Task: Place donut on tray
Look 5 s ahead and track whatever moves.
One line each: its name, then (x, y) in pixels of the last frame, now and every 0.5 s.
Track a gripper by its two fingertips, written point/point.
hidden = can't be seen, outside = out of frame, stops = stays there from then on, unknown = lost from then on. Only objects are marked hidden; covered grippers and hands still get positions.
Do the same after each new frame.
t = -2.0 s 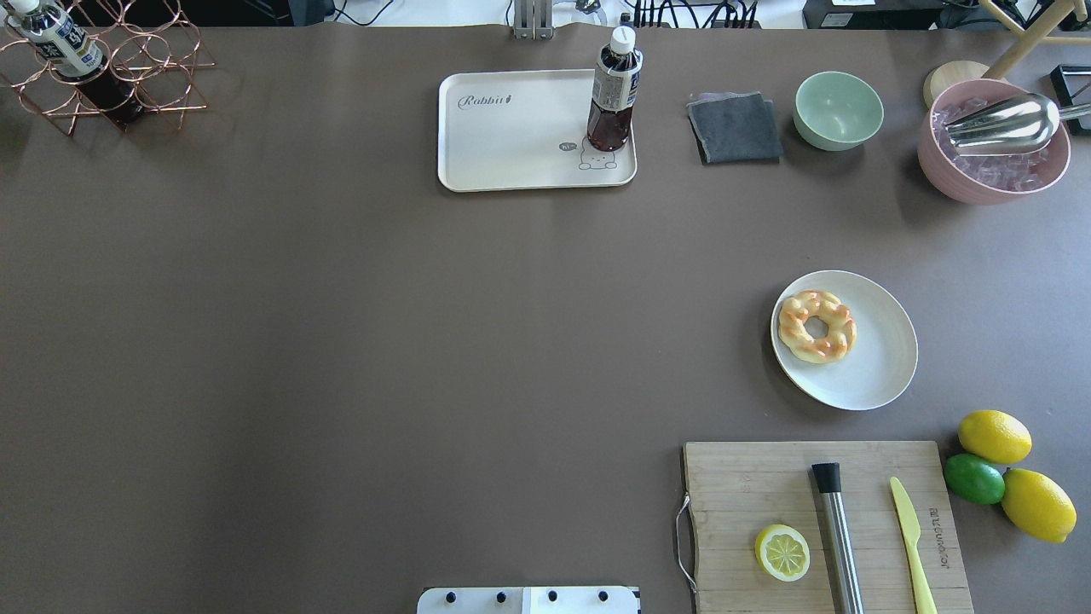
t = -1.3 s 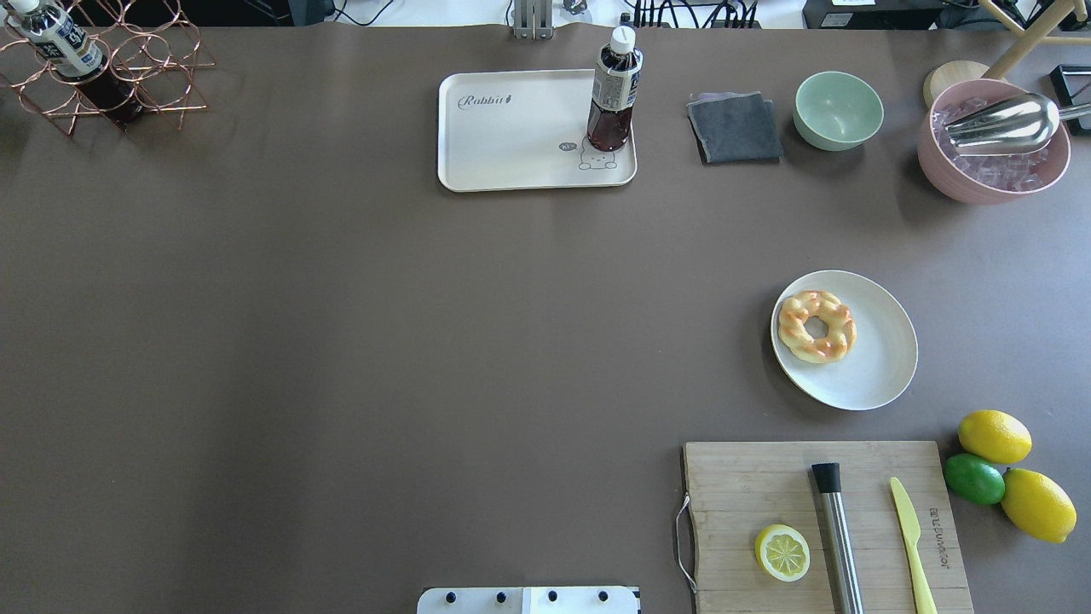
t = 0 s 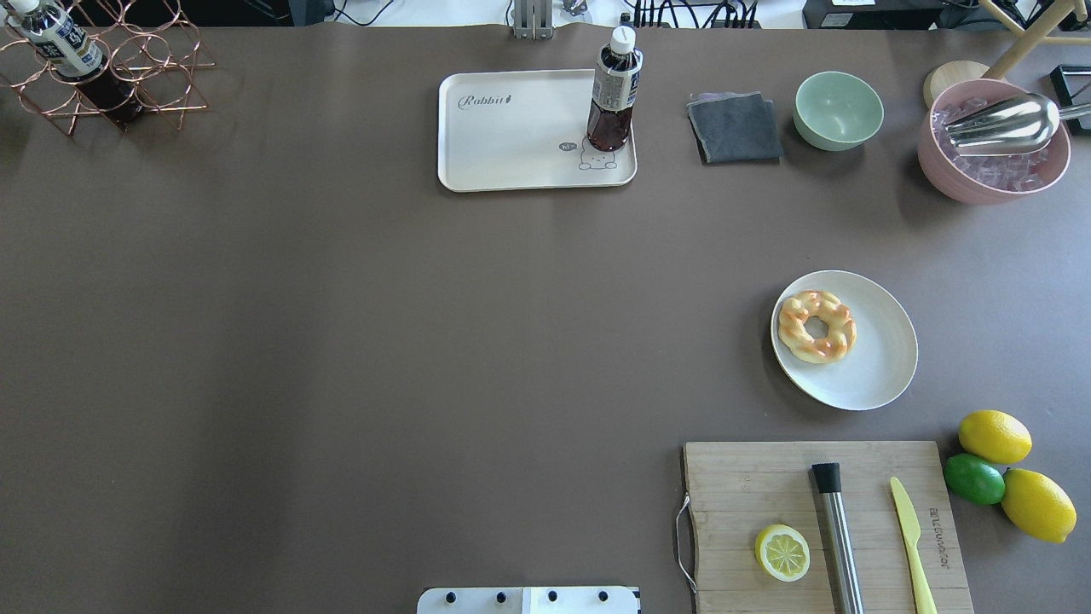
white round plate: (844, 339) (844, 339) (844, 339) (844, 339) (844, 339) (844, 339) (844, 339) (812, 320) (774, 298) (676, 269) (563, 287)
golden braided donut: (817, 327) (817, 327) (817, 327) (817, 327) (817, 327) (817, 327) (817, 327) (787, 310) (751, 289) (659, 258) (553, 274)
robot's left gripper: outside outside outside outside outside outside outside outside outside (48, 233)/(114, 229) (303, 283)/(376, 270)
robot's right gripper: outside outside outside (953, 271)/(1012, 272) (862, 294)/(913, 297) (871, 310)/(911, 311) (878, 320)/(911, 321) (881, 317)/(883, 318) (804, 280)/(806, 280) (683, 291)/(686, 292) (628, 309)/(630, 309)

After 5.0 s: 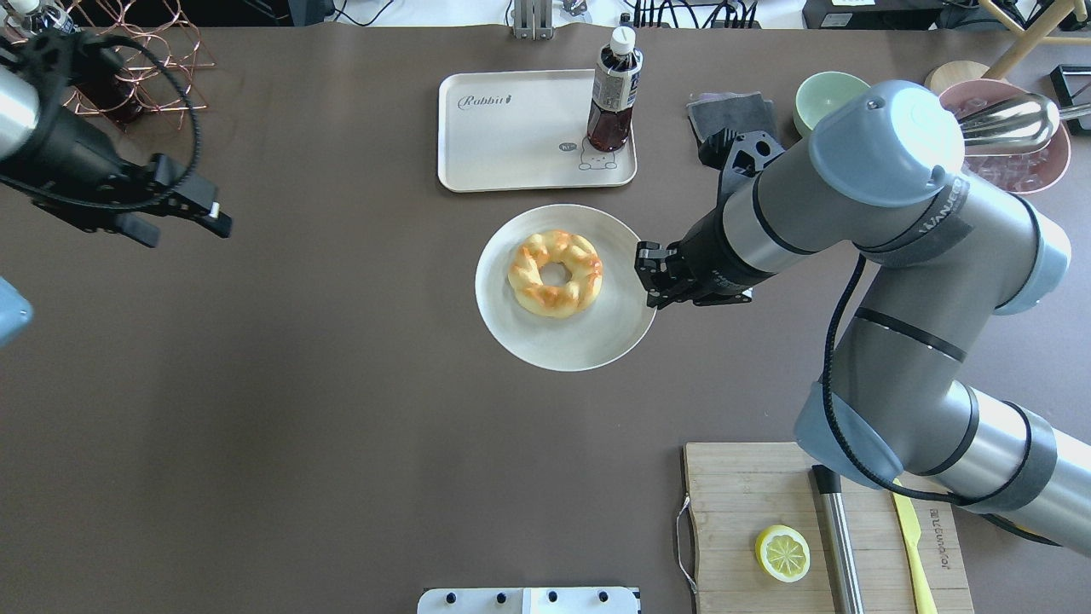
white round plate: (566, 287) (537, 295) (513, 301) (506, 302) (506, 305) (503, 271) (499, 223) (495, 176) (501, 144) (507, 111) (508, 108)
golden braided donut: (556, 273) (528, 281) (505, 287) (498, 287) (496, 289) (493, 259) (490, 216) (486, 173) (494, 142) (502, 111) (504, 109)
robot's left gripper: (292, 277)/(364, 265) (364, 320)/(435, 305) (388, 328)/(438, 316) (398, 327)/(431, 320) (409, 326)/(424, 322) (417, 323)/(419, 323) (422, 288)/(424, 287) (420, 199)/(421, 199) (434, 141)/(435, 140) (451, 132)/(452, 132) (457, 139)/(458, 138)
robot's right gripper: (629, 308)/(631, 308) (610, 313)/(613, 313) (597, 312)/(599, 312) (596, 313)/(599, 314) (598, 316)/(601, 317) (595, 314)/(609, 317) (597, 264)/(663, 287) (654, 256)/(730, 276) (727, 257)/(801, 267) (755, 255)/(829, 264) (763, 254)/(837, 263)

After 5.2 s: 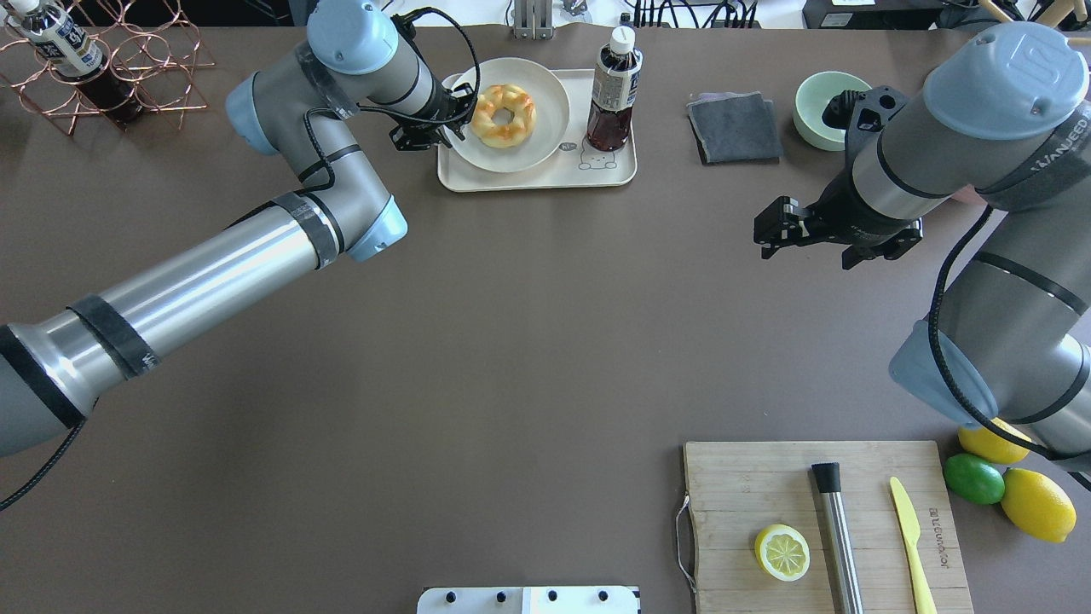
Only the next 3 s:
robot's left gripper: (452, 141)/(453, 140) (397, 153)/(444, 127) (258, 163)/(327, 151) outside/(15, 182) outside outside outside
robot's right gripper: (765, 253)/(839, 262) (788, 237)/(862, 244) (885, 206)/(959, 205) (1039, 203)/outside outside outside outside

